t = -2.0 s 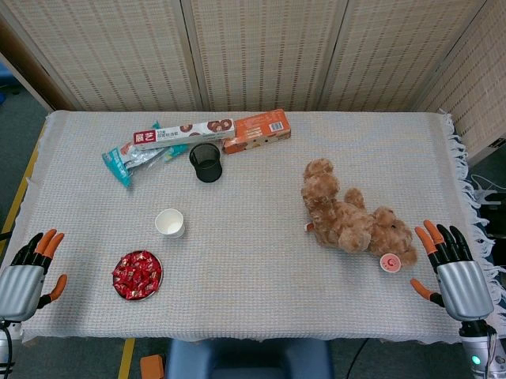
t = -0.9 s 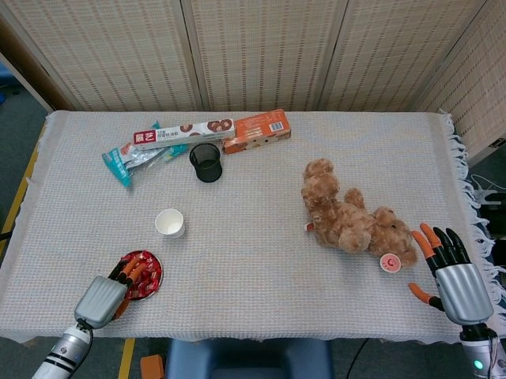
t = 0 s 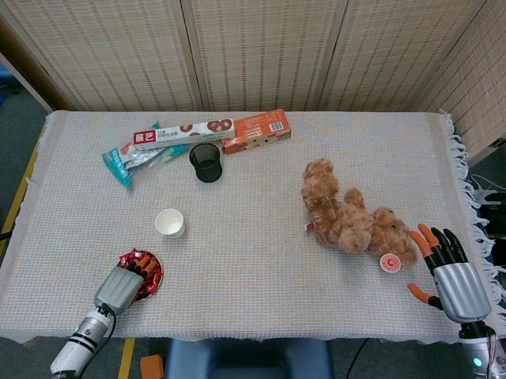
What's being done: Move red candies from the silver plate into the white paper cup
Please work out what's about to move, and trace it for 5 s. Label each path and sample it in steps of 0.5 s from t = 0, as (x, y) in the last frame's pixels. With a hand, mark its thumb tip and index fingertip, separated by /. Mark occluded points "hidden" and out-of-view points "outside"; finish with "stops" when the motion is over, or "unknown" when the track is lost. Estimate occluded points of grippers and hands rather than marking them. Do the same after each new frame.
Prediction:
red wrapped candy: (153, 276) (153, 280) (155, 274) (155, 266) (158, 258) (173, 242) (188, 224) (181, 221) (180, 221) stops
red wrapped candy: hidden hidden (147, 271) (147, 264) (150, 251) (165, 231) (180, 213) (174, 211) (173, 214) (173, 219) (175, 223)
left robot hand: (139, 294)/(155, 264) (143, 291)/(151, 272) (147, 282)/(150, 272) (150, 271)/(150, 263) (155, 260)/(155, 248) (170, 244)/(171, 228) (184, 226)/(186, 210) (178, 223)/(181, 207) (176, 224)/(179, 208) (174, 223)/(182, 205) (174, 222)/(186, 201)

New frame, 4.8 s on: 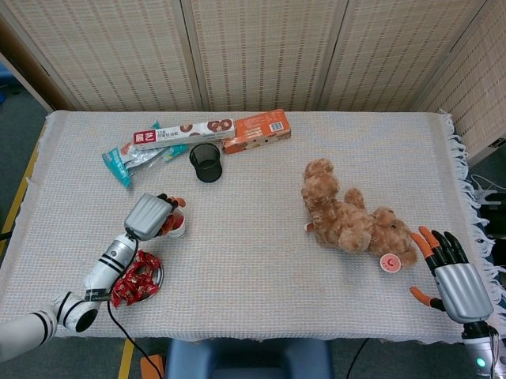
red wrapped candy: (177, 222) (176, 223) (200, 229) (209, 234) (207, 235) (207, 235) hidden (210, 238) (210, 238) hidden (210, 239)
left robot hand: (173, 222)/(184, 204) (176, 221)/(190, 198) (178, 221)/(193, 188) (188, 239)/(206, 203) (200, 265)/(222, 232) (204, 265)/(226, 236) (209, 254)/(223, 232) (208, 248)/(220, 229) (209, 245)/(220, 229) stops
right robot hand: (411, 288)/(412, 234) (410, 288)/(411, 234) (410, 289)/(411, 235) (407, 292)/(406, 238) (406, 298)/(404, 243) (406, 303)/(402, 249) (406, 302)/(402, 248) stops

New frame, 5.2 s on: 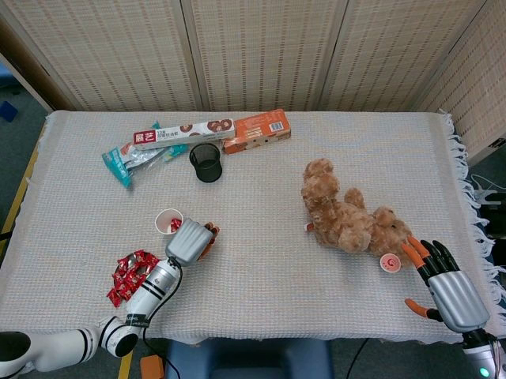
red wrapped candy: (210, 239) (183, 212) (176, 223) stops
left robot hand: (211, 244)/(218, 230) (186, 218)/(190, 201) (178, 222)/(187, 205) (144, 273)/(158, 241) (123, 298)/(140, 263) (123, 300)/(140, 265) (130, 298)/(147, 262) (135, 296)/(151, 264) (135, 296)/(149, 271) (134, 296)/(145, 275) (134, 297)/(141, 281)

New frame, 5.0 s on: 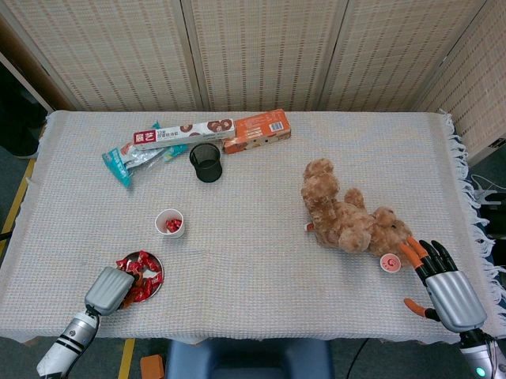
red wrapped candy: (142, 295) (144, 294) (149, 287) (169, 249) (183, 226) (172, 224) stops
left robot hand: (134, 297)/(141, 281) (139, 293)/(142, 280) (145, 287)/(151, 267) (165, 251)/(169, 233) (179, 229)/(181, 211) (166, 225)/(172, 203) (162, 229)/(174, 200) (144, 258)/(157, 222) (114, 304)/(122, 265) (111, 308)/(114, 270) (115, 305)/(117, 269)
right robot hand: (405, 299)/(401, 245) (404, 300)/(399, 246) (405, 298)/(401, 244) (405, 296)/(401, 242) (406, 295)/(402, 240) (406, 295)/(402, 240) (405, 296)/(402, 241) (403, 299)/(398, 244) (398, 305)/(391, 251) stops

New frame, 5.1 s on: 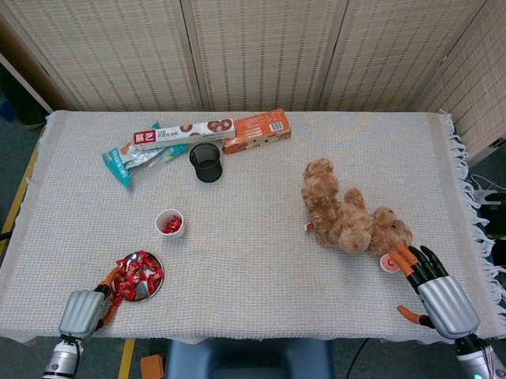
red wrapped candy: (115, 298) (116, 299) (115, 299) (113, 299) (114, 292) (126, 272) (205, 267) stops
red wrapped candy: (122, 289) (120, 290) (117, 292) (114, 292) (114, 286) (129, 265) (160, 233) (166, 225) stops
left robot hand: (115, 305)/(118, 268) (119, 304)/(121, 277) (121, 303)/(121, 287) (120, 301)/(119, 286) (121, 293)/(121, 278) (140, 267)/(140, 253) (168, 238)/(168, 221) (172, 229)/(173, 211) (175, 231)/(181, 210) (181, 255)/(193, 229) (190, 291)/(206, 267)
right robot hand: (398, 307)/(391, 253) (398, 306)/(391, 252) (398, 305)/(391, 251) (398, 305)/(391, 251) (399, 303)/(391, 250) (400, 301)/(393, 247) (402, 298)/(398, 243) (403, 297)/(398, 243) (404, 297)/(399, 242) (403, 299)/(397, 244) (400, 303)/(393, 249)

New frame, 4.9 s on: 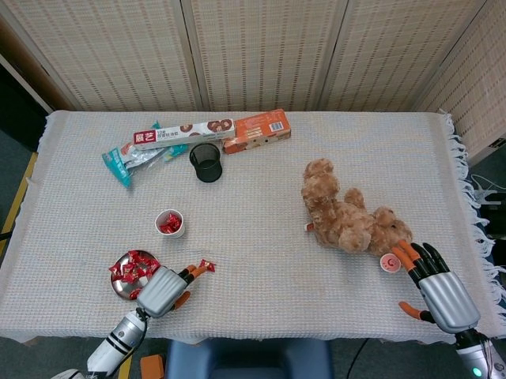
red wrapped candy: (207, 266) (207, 266) (208, 265) (203, 265) (194, 232) (182, 214) (172, 218) stops
left robot hand: (189, 293)/(206, 268) (196, 280)/(210, 257) (202, 275)/(213, 259) (202, 272)/(209, 258) (194, 239)/(198, 225) (183, 221)/(186, 204) (172, 226)/(179, 206) (167, 248)/(179, 217) (147, 288)/(160, 253) (152, 287)/(167, 258) (148, 286)/(162, 260)

